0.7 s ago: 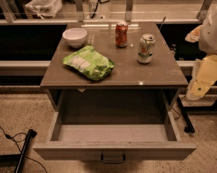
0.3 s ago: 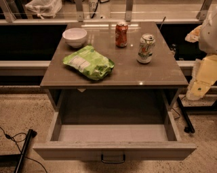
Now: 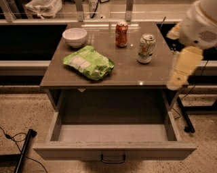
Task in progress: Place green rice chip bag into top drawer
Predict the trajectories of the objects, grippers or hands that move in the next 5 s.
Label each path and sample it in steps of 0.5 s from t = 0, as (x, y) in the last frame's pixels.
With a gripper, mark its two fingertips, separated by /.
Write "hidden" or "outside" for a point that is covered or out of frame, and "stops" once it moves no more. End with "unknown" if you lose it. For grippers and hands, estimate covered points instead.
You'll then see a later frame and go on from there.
green rice chip bag: (89, 63) (89, 63) (89, 63) (89, 63) (89, 63) (89, 63) (89, 62) (89, 61) (81, 53) (76, 44) (99, 52)
robot gripper with yellow fingers: (173, 88)/(168, 35) (135, 70)/(135, 26) (112, 67)/(116, 28) (96, 72)/(102, 36) (80, 77)/(89, 44) (82, 82)/(89, 50) (86, 79)/(90, 58) (90, 74)/(92, 63) (85, 61)/(86, 53) (81, 48)/(82, 40) (107, 55)/(107, 45)

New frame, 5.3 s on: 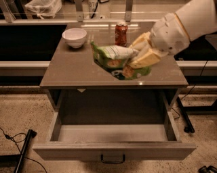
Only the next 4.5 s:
green rice chip bag: (120, 62) (137, 86) (138, 92) (132, 100) (128, 109) (126, 117) (125, 121) (124, 125) (122, 129) (122, 129)
robot gripper with yellow fingers: (131, 65)/(130, 53) (145, 87)/(142, 76) (146, 92)/(142, 81) (139, 100)/(136, 90) (134, 110)/(132, 101) (131, 119)/(129, 110) (130, 122)/(128, 114) (132, 128)/(128, 111) (140, 140)/(128, 100) (146, 141)/(133, 97)

